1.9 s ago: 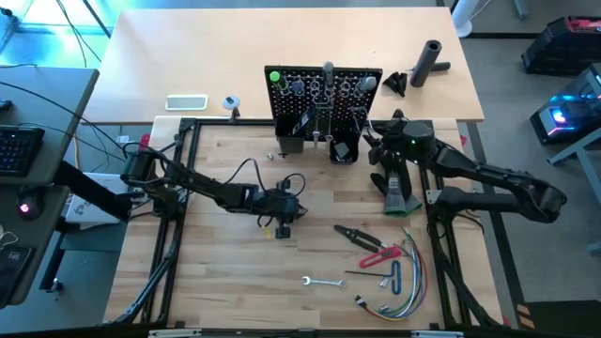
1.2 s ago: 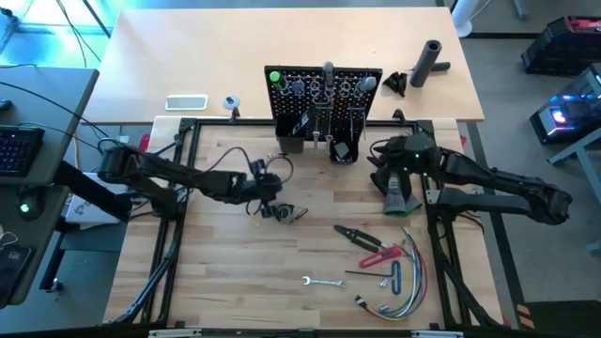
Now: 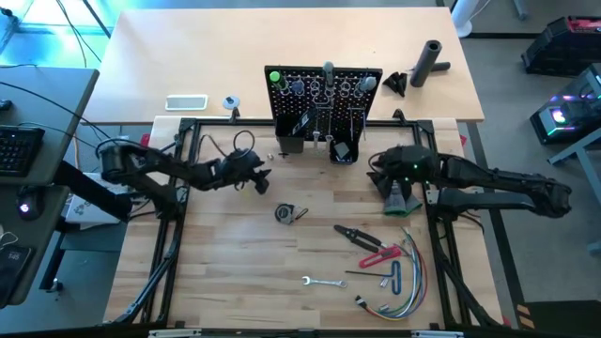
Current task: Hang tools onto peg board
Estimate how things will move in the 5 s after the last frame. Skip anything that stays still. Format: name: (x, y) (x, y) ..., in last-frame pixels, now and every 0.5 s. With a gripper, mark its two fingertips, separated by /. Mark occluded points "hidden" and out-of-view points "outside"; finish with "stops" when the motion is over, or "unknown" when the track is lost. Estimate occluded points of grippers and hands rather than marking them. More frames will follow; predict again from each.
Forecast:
robot's left gripper: (265, 164)/(271, 171) (264, 152)/(273, 161) (264, 152)/(272, 160) (264, 152)/(272, 159) (271, 154)/(278, 160) (277, 162)/(277, 162) (277, 157)/(280, 162) (271, 164)/(272, 172) stops
robot's right gripper: (366, 174)/(371, 165) (365, 178)/(370, 170) (365, 180)/(369, 171) (365, 179)/(369, 171) (365, 181)/(370, 173) (365, 181)/(370, 173) stops

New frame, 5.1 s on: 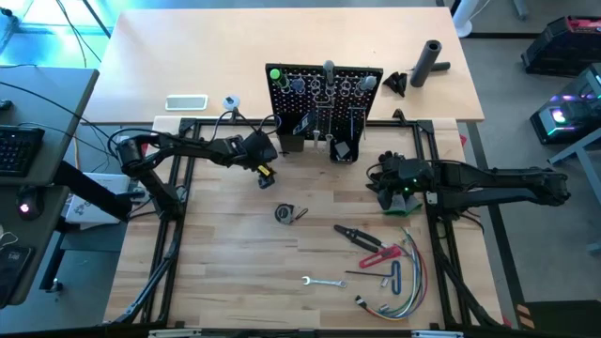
robot's left gripper: (271, 162)/(275, 173) (265, 161)/(273, 171) (265, 165)/(270, 172) (270, 171)/(272, 174) (300, 183)/(301, 187) (334, 182)/(334, 187) (349, 166)/(349, 170) (347, 156)/(346, 160) (346, 158)/(345, 162) (345, 152)/(344, 156) (345, 150)/(344, 156)
robot's right gripper: (366, 186)/(370, 178) (368, 187)/(372, 179) (367, 186)/(372, 178) (367, 186)/(372, 178) (368, 188)/(372, 180) (370, 192)/(374, 183) (373, 198)/(377, 190) stops

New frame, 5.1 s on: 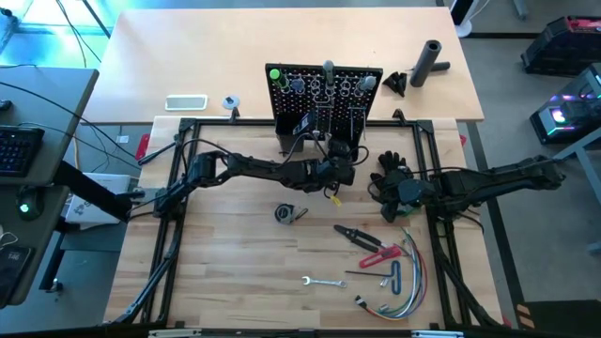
tape measure: (285, 213) (285, 213) (285, 213) hidden hidden hidden hidden (285, 213) (285, 213) (298, 213) (311, 212)
robot's left gripper: (346, 151)/(344, 156) (353, 158)/(351, 164) (362, 184)/(361, 190) (348, 208)/(346, 214) (315, 211)/(313, 217) (301, 203)/(301, 210) (290, 221)/(290, 228) (295, 222)/(294, 229) (292, 215)/(292, 221) (294, 217)/(294, 218) (311, 209)/(311, 209)
robot's right gripper: (371, 197)/(376, 189) (372, 201)/(376, 192) (376, 219)/(379, 210) (371, 234)/(372, 224) (355, 243)/(356, 232) (351, 245)/(352, 234) (350, 244)/(351, 233) (347, 242)/(348, 231) (345, 237)/(347, 226) (343, 236)/(345, 225) (340, 235)/(342, 224)

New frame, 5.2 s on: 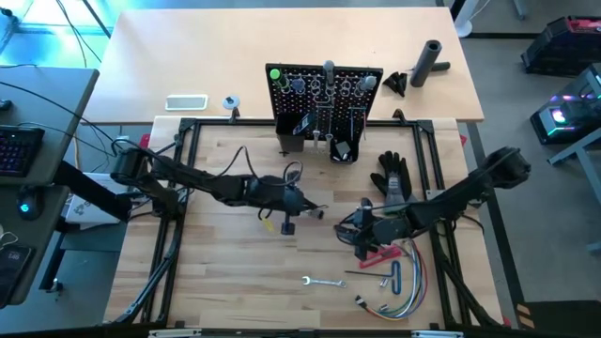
tape measure: (316, 212) (317, 216) (318, 219) (319, 223) (319, 224) (319, 226) (320, 225) (330, 218) (347, 198) (360, 175) (365, 164)
robot's left gripper: (316, 207)/(316, 207) (323, 206)/(323, 206) (323, 205)/(323, 205) (325, 214)/(325, 214) (325, 217)/(325, 217) (326, 217)/(326, 217) (326, 215)/(326, 215) (321, 206)/(321, 206) (315, 202)/(315, 202) (311, 209)/(311, 210) (310, 209)/(310, 209)
robot's right gripper: (336, 234)/(338, 223) (316, 228)/(318, 217) (319, 219)/(322, 208) (319, 222)/(321, 210) (318, 222)/(317, 213) (317, 219)/(317, 218) (317, 218)/(317, 217) (326, 211)/(326, 211) (346, 188)/(346, 188) (362, 162)/(362, 162) (369, 150)/(369, 150)

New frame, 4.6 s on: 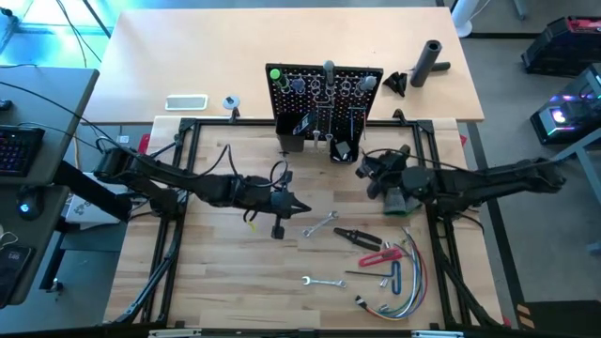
tape measure: (362, 171) (366, 162) (366, 158) (366, 151) (365, 147) stops
robot's left gripper: (311, 209)/(311, 209) (310, 209)/(310, 209) (310, 209)/(310, 209) (310, 209)/(310, 209) (310, 209)/(310, 209) (310, 209)/(310, 209) (309, 210)/(309, 210) (303, 229)/(303, 229) (308, 241)/(308, 241) (309, 237)/(309, 240) (310, 236)/(310, 243)
robot's right gripper: (364, 158)/(364, 158) (369, 150)/(369, 150) (369, 146)/(369, 146) (368, 138)/(368, 138) (367, 134)/(367, 134) (364, 135)/(365, 134) (362, 137)/(368, 131) (363, 153)/(369, 146) (359, 189)/(362, 180) (342, 227)/(343, 216) (332, 231)/(332, 220)

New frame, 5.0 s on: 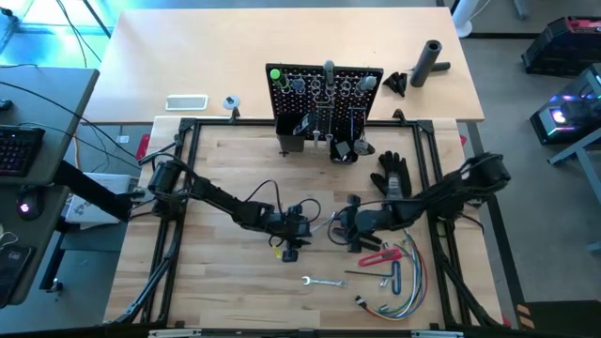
robot's left gripper: (310, 236)/(310, 243) (308, 228)/(308, 235) (306, 228)/(306, 235) (307, 228)/(306, 235) (307, 224)/(307, 231) (310, 218)/(310, 225) (311, 218)/(311, 226) (312, 223)/(312, 230) (313, 223)/(313, 230) (315, 221)/(315, 228) (315, 218)/(315, 225)
robot's right gripper: (332, 231)/(332, 220) (335, 223)/(335, 213) (333, 217)/(333, 207) (337, 215)/(336, 205) (336, 216)/(335, 212) (335, 219)/(335, 217) (335, 220)/(334, 220) (332, 223)/(331, 219) (333, 222)/(333, 217) (333, 221)/(333, 220) (328, 221)/(328, 221)

